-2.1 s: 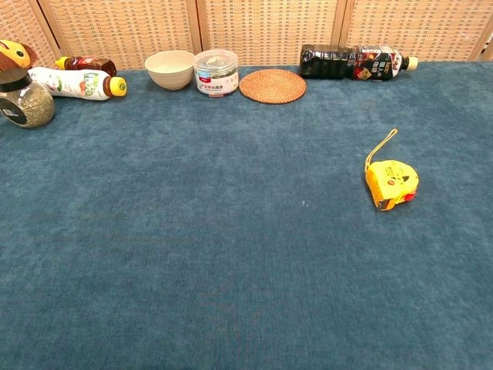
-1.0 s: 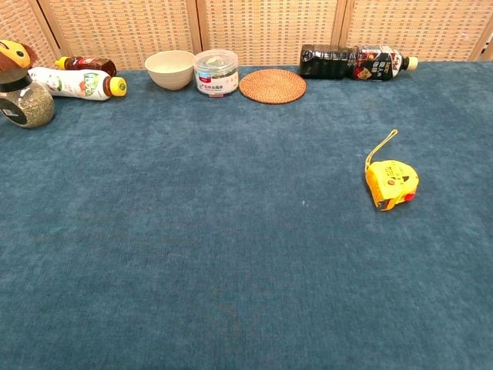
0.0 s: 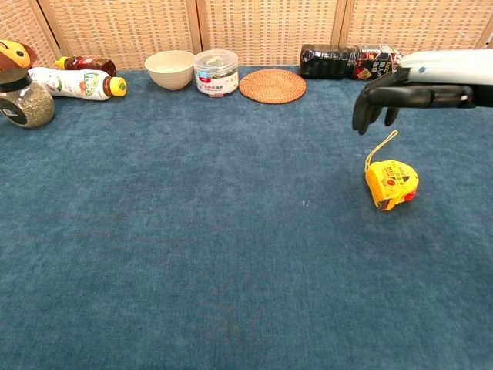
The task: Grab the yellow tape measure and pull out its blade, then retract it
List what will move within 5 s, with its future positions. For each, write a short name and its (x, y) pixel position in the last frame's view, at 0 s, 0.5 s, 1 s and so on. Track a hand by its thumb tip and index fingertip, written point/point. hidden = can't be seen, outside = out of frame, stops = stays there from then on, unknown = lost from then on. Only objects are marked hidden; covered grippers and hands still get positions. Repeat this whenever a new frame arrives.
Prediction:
yellow tape measure: (391, 183) (391, 183) (391, 183) (398, 187) (411, 190) stops
right hand: (370, 96)/(356, 129) (341, 129)/(337, 155) (337, 156)/(337, 177) (354, 161)/(357, 179) (384, 144)/(384, 163) (416, 182)/(404, 155) (413, 197)/(399, 162) (414, 200)/(399, 162) (416, 205)/(402, 166) (416, 208)/(404, 171) (417, 210)/(407, 173)

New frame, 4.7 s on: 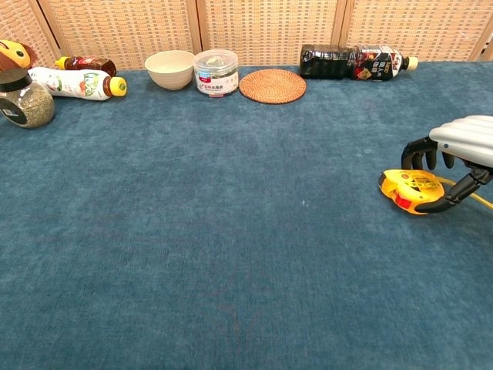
yellow tape measure: (412, 191) (414, 192) (410, 185) (400, 164) (381, 147) (367, 141) (364, 142) (363, 138) (357, 135) (351, 134) (350, 134)
left hand: outside outside outside outside (91, 106)/(88, 94) (172, 106)/(164, 87) (262, 80)/(220, 94) (263, 108)/(244, 103) (280, 115)/(270, 105) (300, 113)/(291, 104) (314, 111)/(305, 103)
right hand: (417, 209)/(406, 172) (417, 211)/(408, 173) (412, 203)/(405, 166) (402, 184)/(396, 145) (383, 168)/(378, 126) (368, 163)/(364, 118) (364, 164)/(361, 118) (364, 159)/(361, 114) (356, 157)/(354, 112) (350, 157)/(348, 111) (350, 156)/(348, 109)

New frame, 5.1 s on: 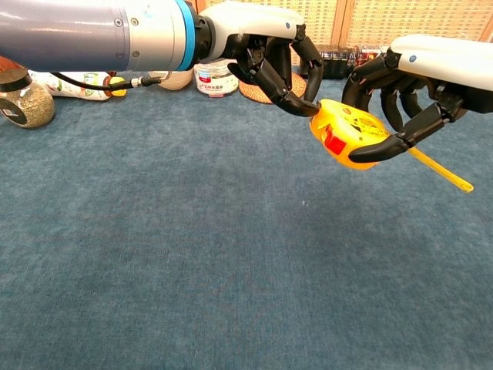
left hand: (317, 111)/(307, 103) (320, 111)/(311, 103) (320, 106)/(310, 98) (322, 104)/(312, 96) (327, 106)/(317, 97) (330, 104)/(319, 95) (328, 101)/(317, 92) (333, 99)/(321, 92) (334, 102)/(322, 93) (332, 98)/(319, 89) (330, 96)/(316, 87)

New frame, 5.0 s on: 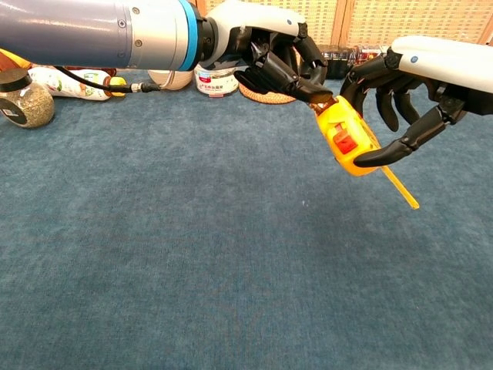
yellow tape measure: (348, 136) (355, 137) (383, 149) (415, 159) (453, 167) (471, 173) (474, 173) (458, 169) (430, 162) (429, 160) (441, 166)
left hand: (330, 96)/(316, 87) (324, 95)/(309, 85) (291, 101)/(276, 91) (240, 115)/(226, 103) (173, 120)/(159, 108) (133, 119)/(118, 108) (136, 117)/(119, 106) (194, 124)/(178, 112) (265, 135)/(249, 122) (270, 147)/(277, 136) (210, 107)/(222, 89)
right hand: (355, 161)/(346, 108) (363, 164)/(352, 110) (392, 174)/(374, 122) (424, 182)/(402, 133) (465, 190)/(438, 143) (484, 196)/(454, 149) (486, 196)/(458, 149) (470, 191)/(442, 144) (439, 185)/(414, 137) (440, 183)/(415, 136) (451, 187)/(428, 143)

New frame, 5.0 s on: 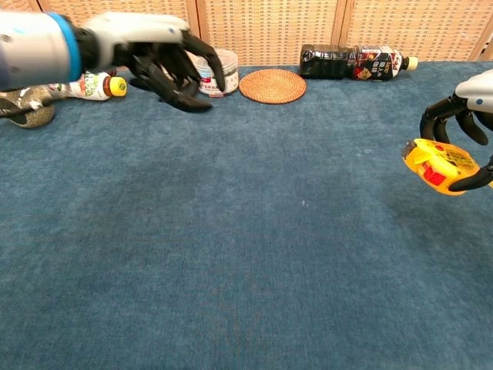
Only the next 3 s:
yellow tape measure: (441, 166) (439, 182) (437, 189) stops
left hand: (210, 107)/(222, 89) (89, 71)/(104, 50) (17, 57)/(33, 38) outside outside outside outside
right hand: (451, 187)/(428, 143) (447, 201)/(426, 160) (448, 202)/(410, 151) (458, 164)/(435, 124) outside outside outside

